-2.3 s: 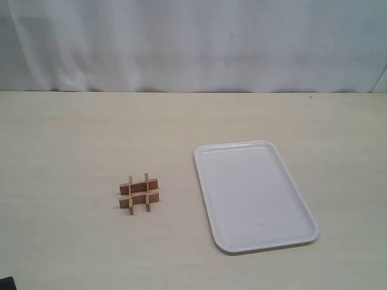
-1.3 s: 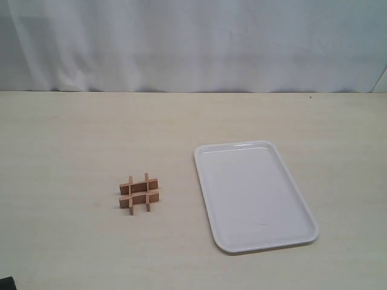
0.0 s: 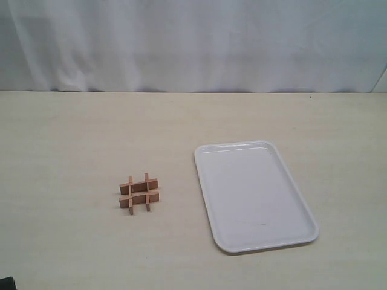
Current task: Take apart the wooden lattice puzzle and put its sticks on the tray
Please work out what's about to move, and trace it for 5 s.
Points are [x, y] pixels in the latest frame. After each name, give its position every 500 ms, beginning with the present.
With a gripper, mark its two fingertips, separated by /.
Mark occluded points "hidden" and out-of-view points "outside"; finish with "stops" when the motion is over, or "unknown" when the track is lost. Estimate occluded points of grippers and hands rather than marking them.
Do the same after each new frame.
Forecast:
robot's right gripper: outside [302, 115]/[304, 114] [225, 138]/[227, 137] [198, 133]/[200, 132] [182, 161]/[184, 160] [171, 152]/[176, 147] [177, 158]/[182, 147] [162, 184]/[162, 171] [156, 189]/[155, 176] [157, 190]/[157, 182] [160, 193]/[160, 191]

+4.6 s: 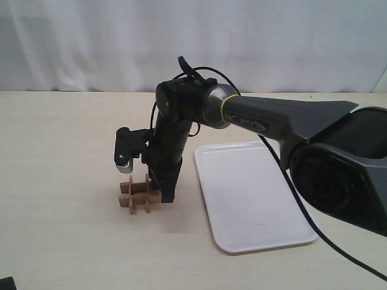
notched wooden stick: [139, 187] [142, 192] [153, 189] [165, 185] [166, 175] [168, 163] [196, 157] [225, 152] [243, 151] [250, 153] [257, 155]
notched wooden stick: [140, 199] [141, 205] [150, 201] [161, 197] [165, 195] stops
notched wooden stick: [148, 193] [150, 199] [160, 197] [170, 193] [174, 191] stops
notched wooden stick: [131, 195] [133, 200] [143, 196] [155, 191] [159, 188] stops
robot's right gripper: [157, 188]/[157, 185] [161, 195]/[161, 192] [178, 196]/[178, 194] [187, 191]/[188, 188] [187, 187]/[187, 185] [181, 168]/[182, 166] [214, 145]/[215, 143] [246, 148]/[248, 146] [258, 164]/[260, 162] [268, 166]/[270, 164] [268, 167]/[270, 165]

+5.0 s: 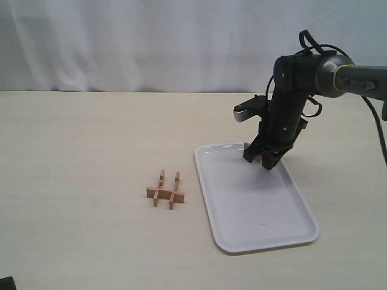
robot's right gripper: [268, 167]/[270, 165] [258, 172]/[278, 160] [242, 153]/[268, 147] [188, 186]/[199, 169] [185, 203]/[191, 184] [186, 204]/[192, 184] [186, 205]/[192, 186] [183, 207]/[188, 190] [183, 207]/[188, 191] [185, 201]/[186, 198] [186, 199]/[186, 196]

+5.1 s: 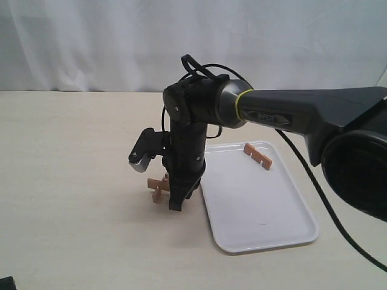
notched wooden stick: [166, 187] [196, 172] [227, 156] [241, 157] [249, 155] [246, 157] [243, 161] [241, 164] stops
robot's right gripper: [185, 196]/[186, 193] [187, 175]/[189, 172] [241, 173]/[242, 171] [253, 174]/[255, 172] [257, 174]/[260, 173] [254, 176]/[256, 175] [251, 178]/[253, 177] [244, 182]/[260, 173] [249, 186]/[265, 178] [239, 184]/[258, 179] [202, 186]/[222, 188]

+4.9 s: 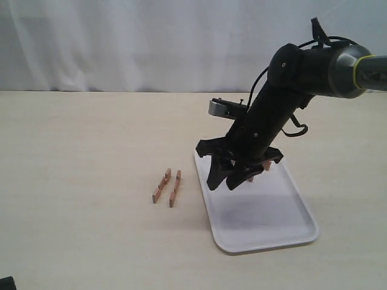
notched wooden stick: [175, 188] [175, 188] [175, 188] [175, 188] [193, 194] [193, 198] [192, 199] [192, 198] [192, 196] [196, 192] [216, 189]
robot's right gripper: [211, 187]/[231, 188] [175, 193]/[195, 193] [169, 181]/[190, 176] [170, 189]/[184, 186] [190, 194]/[192, 194] [207, 181]/[209, 180] [178, 208]/[199, 199] [181, 216]/[203, 207] [185, 217]/[201, 210] [185, 207]/[202, 201] [205, 205]/[222, 197]

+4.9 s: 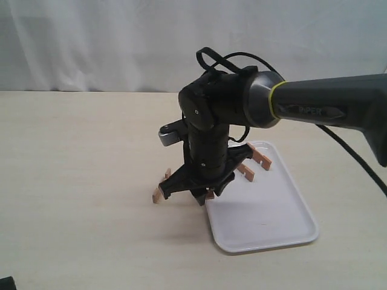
notched wooden stick: [207, 185] [252, 206] [280, 208] [275, 199] [267, 192] stops
robot's right gripper: [199, 202]/[216, 194] [244, 229]/[260, 220] [277, 228]/[294, 222] [262, 207]/[279, 202] [257, 205]/[279, 200] [258, 207]/[283, 201] [238, 199]/[263, 196] [172, 180]/[195, 181] [144, 166]/[162, 160] [150, 172]/[175, 163] [149, 190]/[172, 183]

